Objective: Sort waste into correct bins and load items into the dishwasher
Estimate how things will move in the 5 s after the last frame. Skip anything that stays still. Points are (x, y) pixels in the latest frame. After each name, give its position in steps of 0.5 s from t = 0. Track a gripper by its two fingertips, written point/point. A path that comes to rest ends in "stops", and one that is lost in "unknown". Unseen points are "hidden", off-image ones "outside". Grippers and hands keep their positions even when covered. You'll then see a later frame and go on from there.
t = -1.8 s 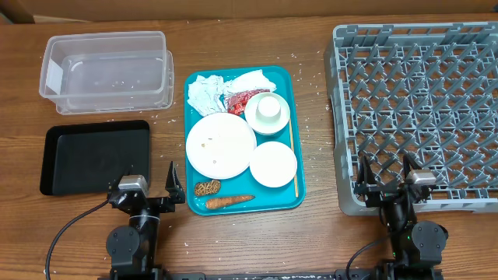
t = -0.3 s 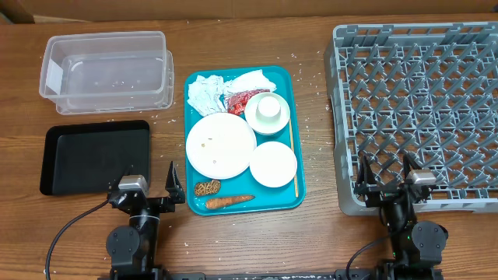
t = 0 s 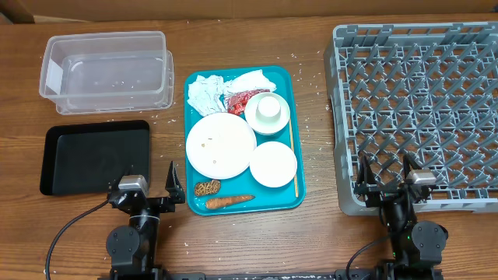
crumpled white napkin: (205, 94) (205, 94) (205, 94) (205, 94) (205, 94) (205, 94) (205, 94) (206, 95) (207, 95) (206, 90) (203, 77)
crumpled white napkin: (250, 82) (250, 82) (250, 82) (250, 82) (250, 82) (250, 82) (250, 82) (250, 82) (249, 82) (244, 78) (230, 67)
robot's left gripper: (131, 167)/(171, 163) (140, 165)/(178, 163) (146, 150)/(180, 167) (144, 111)/(184, 112) (191, 89)/(228, 84) (194, 67)/(233, 67) (209, 77)/(231, 77) (211, 83)/(232, 83) (216, 88)/(226, 87) (221, 83)/(221, 83) (214, 55)/(214, 55)

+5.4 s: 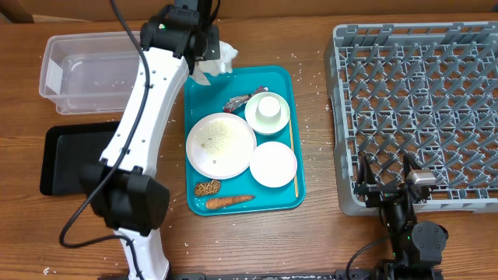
crumpled white napkin: (200, 67) hidden (100, 89) stops
crumpled white napkin: (219, 58) (160, 43) (116, 78) stops
red foil wrapper: (244, 100) (244, 100) (244, 100) (244, 100) (244, 100) (244, 100) (244, 100) (243, 95) (241, 75) (239, 54) (161, 52)
robot's left gripper: (197, 44)/(197, 44) (101, 22)/(101, 22) (68, 48)/(94, 35) (101, 51)/(124, 39) (184, 70)/(210, 68) (211, 89)/(237, 97) (216, 88)/(237, 98) (220, 91)/(239, 100) (226, 96)/(234, 100) (226, 59)/(226, 59) (139, 21)/(139, 21)

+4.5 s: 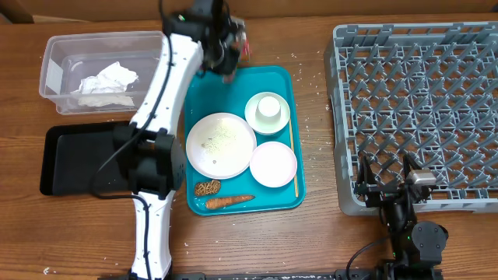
red foil wrapper: (239, 54) (161, 52) (120, 63) (126, 76) stops
robot's left gripper: (226, 59)/(226, 59) (139, 21)/(139, 21) (89, 63)/(121, 41) (146, 57)/(178, 44) (202, 64)/(237, 63) (219, 73)/(252, 75) (234, 80)/(268, 88) (241, 78)/(263, 82) (240, 74)/(265, 79) (229, 79)/(254, 83) (184, 53)/(223, 51)

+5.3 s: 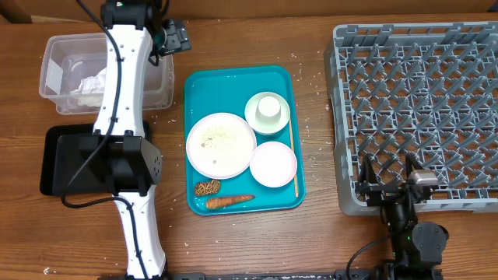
white cup: (268, 110) (268, 110) (268, 110) (268, 110) (268, 110) (268, 110) hidden hidden (436, 86) (440, 103) (446, 103)
robot's right gripper: (366, 156)/(407, 155) (354, 182)/(386, 151) (355, 151)/(383, 124) (267, 98)/(301, 88) (251, 101)/(283, 99) (253, 104)/(286, 105) (257, 108)/(280, 110) (291, 68)/(315, 74) (446, 67)/(469, 88) (435, 77)/(463, 107) (305, 71)/(340, 81)

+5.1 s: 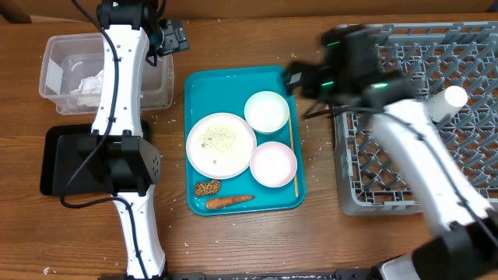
white bowl: (267, 112) (267, 112) (267, 112) (268, 108) (310, 92) (353, 76) (390, 64) (403, 71) (411, 88) (412, 92) (410, 93)
robot's right gripper: (275, 82)/(311, 87) (232, 106)/(261, 107) (242, 106)/(261, 108) (252, 106)/(253, 106) (310, 56)/(310, 56) (396, 32)/(396, 32) (391, 48)/(391, 48) (420, 53)/(420, 57) (468, 60)/(471, 68) (426, 54)/(438, 64) (419, 87)/(420, 88)

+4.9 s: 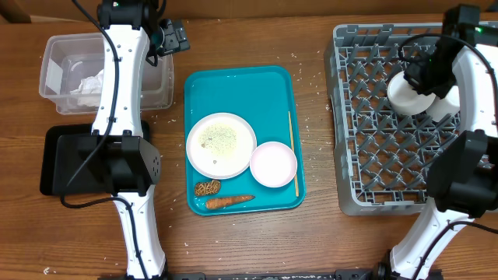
pale pink bowl: (273, 164) (273, 164) (273, 164) (273, 164) (274, 163) (276, 159) (377, 124) (407, 111) (414, 117) (408, 121) (428, 117)
robot's right gripper: (413, 86)/(414, 87) (440, 89)/(440, 89) (317, 86)/(354, 95) (240, 154)/(273, 156) (249, 167)/(268, 170) (255, 160)/(255, 160) (363, 104)/(363, 105) (405, 96)/(405, 96) (422, 109)/(422, 109) (414, 116)/(414, 116) (446, 118)/(446, 120)

